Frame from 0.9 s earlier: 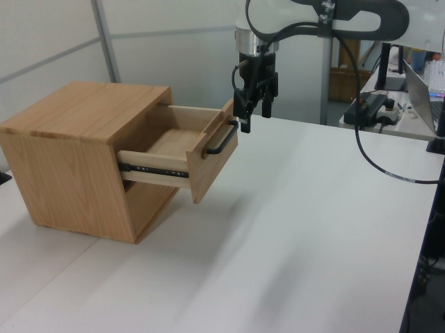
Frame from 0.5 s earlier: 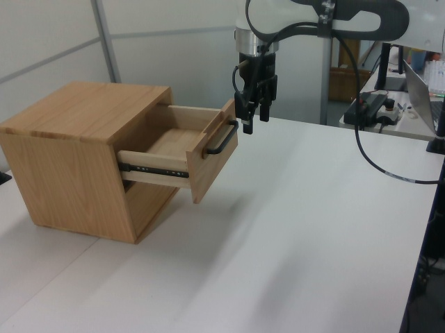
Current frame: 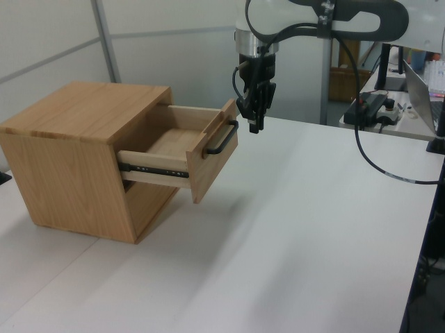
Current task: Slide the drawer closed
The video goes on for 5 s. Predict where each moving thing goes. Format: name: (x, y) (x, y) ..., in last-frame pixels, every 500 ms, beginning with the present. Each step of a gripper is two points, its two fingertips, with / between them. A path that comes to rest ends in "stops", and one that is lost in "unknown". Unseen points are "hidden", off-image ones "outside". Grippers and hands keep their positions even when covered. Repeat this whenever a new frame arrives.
wooden drawer with black handle: (179, 146) (179, 146) (179, 146) (168, 145) (155, 143) (139, 141) (124, 139) (120, 138) stops
gripper: (258, 130)/(253, 133) (255, 143)/(254, 144) (240, 158)/(240, 158) (224, 166)/(224, 166) (204, 164)/(204, 164) (181, 153)/(181, 153) (162, 145)/(162, 145) (157, 143)/(156, 143) (191, 146)/(191, 146) (219, 131)/(219, 131) (233, 127)/(232, 127)

